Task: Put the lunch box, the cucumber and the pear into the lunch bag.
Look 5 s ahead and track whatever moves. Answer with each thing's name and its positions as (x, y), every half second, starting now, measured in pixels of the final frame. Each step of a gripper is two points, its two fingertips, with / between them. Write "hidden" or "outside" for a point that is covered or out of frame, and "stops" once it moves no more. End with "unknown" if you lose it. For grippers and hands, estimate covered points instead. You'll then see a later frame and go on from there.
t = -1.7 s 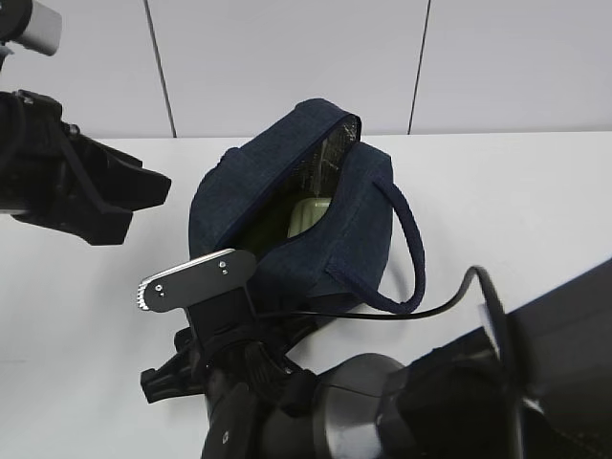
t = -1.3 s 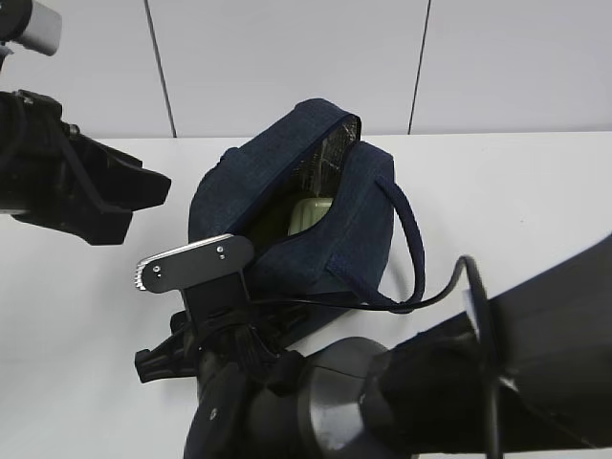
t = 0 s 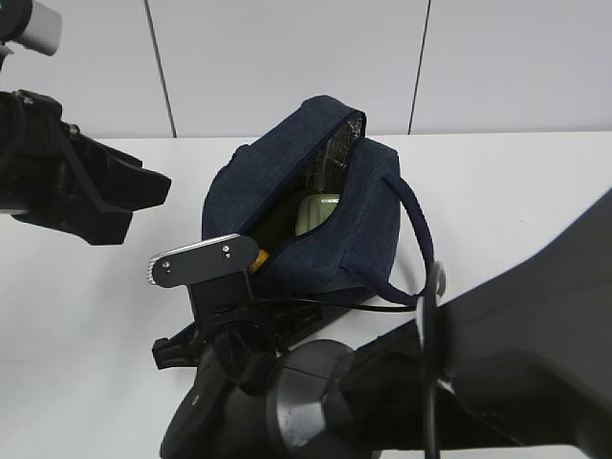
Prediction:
dark blue lunch bag: (304, 224) (304, 222) (300, 221) (299, 220) (299, 220) (299, 220) (298, 220) (295, 222) (289, 229) stops
robot's left gripper: (147, 179)/(166, 190) (147, 179)/(166, 190) (147, 178)/(166, 190) (147, 176)/(166, 187) (150, 174)/(169, 183) (113, 146)/(134, 149) (105, 167)/(120, 170) (137, 222)/(144, 227) (136, 228)/(140, 236) (173, 259)/(180, 273) (169, 241)/(183, 257)
robot's right gripper: (234, 306)/(242, 303) (216, 316)/(216, 316) (210, 288)/(210, 288) (214, 265)/(214, 265) (213, 261)/(213, 261) (209, 260)/(209, 260) (213, 242)/(213, 242) (207, 210)/(207, 210) (200, 204)/(200, 204) (204, 219)/(204, 219) (196, 223)/(196, 223)

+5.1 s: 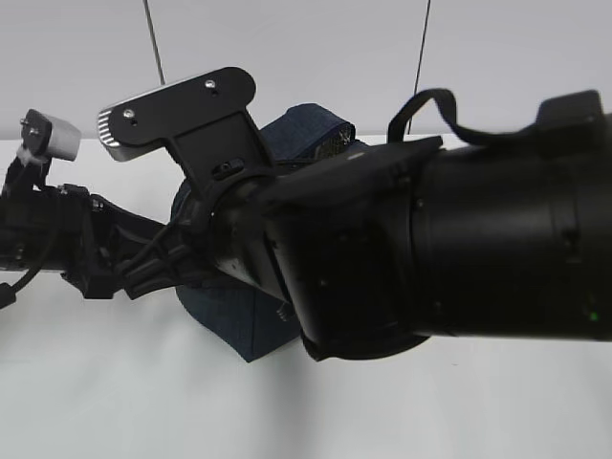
dark blue lunch bag: (287, 230) (289, 232) (290, 233) (291, 233) (292, 232) (291, 234) (293, 239) (294, 250) (293, 247) (288, 239) (287, 237)
robot's left gripper: (174, 239)/(187, 255) (205, 256)/(205, 257) (205, 255)/(205, 255) (207, 251)/(207, 251) (206, 251)/(206, 251) (206, 251)/(207, 251) (206, 258)/(206, 258) (206, 258)/(206, 258) (205, 257)/(206, 259) (188, 190)/(200, 204) (228, 59)/(246, 56)
robot's right gripper: (194, 223)/(194, 223) (216, 209)/(216, 209) (244, 163)/(244, 163) (300, 119)/(300, 119) (303, 102)/(303, 102) (335, 102)/(335, 102) (399, 107)/(399, 107) (407, 170)/(407, 170) (399, 169)/(399, 169) (387, 103)/(387, 103) (383, 105)/(383, 105)

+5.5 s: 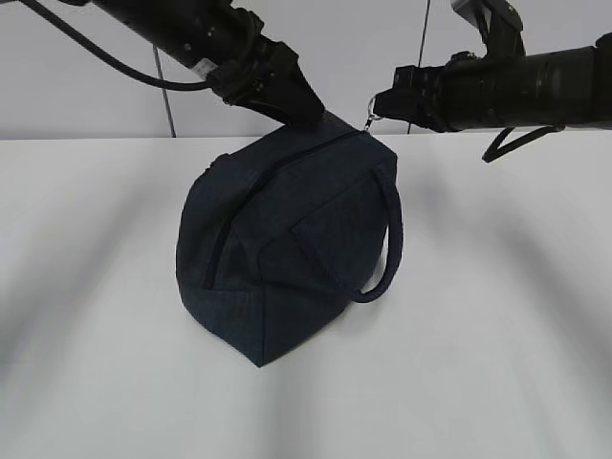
robot's left gripper: (300, 117)/(317, 116) (310, 147)/(312, 147) (308, 142)/(309, 143) (309, 142)/(310, 142) (302, 128)/(303, 128) (297, 118)/(307, 119) (278, 127)/(296, 129) (207, 31)/(222, 34) (30, 97)/(52, 102) outside outside
robot's right gripper: (381, 106)/(381, 106) (380, 106)/(380, 106) (388, 134)/(388, 134) (393, 156)/(393, 156) (392, 174)/(392, 174) (387, 170)/(399, 177) (390, 102)/(422, 108) (423, 77)/(458, 80) (534, 173)/(582, 169) outside outside

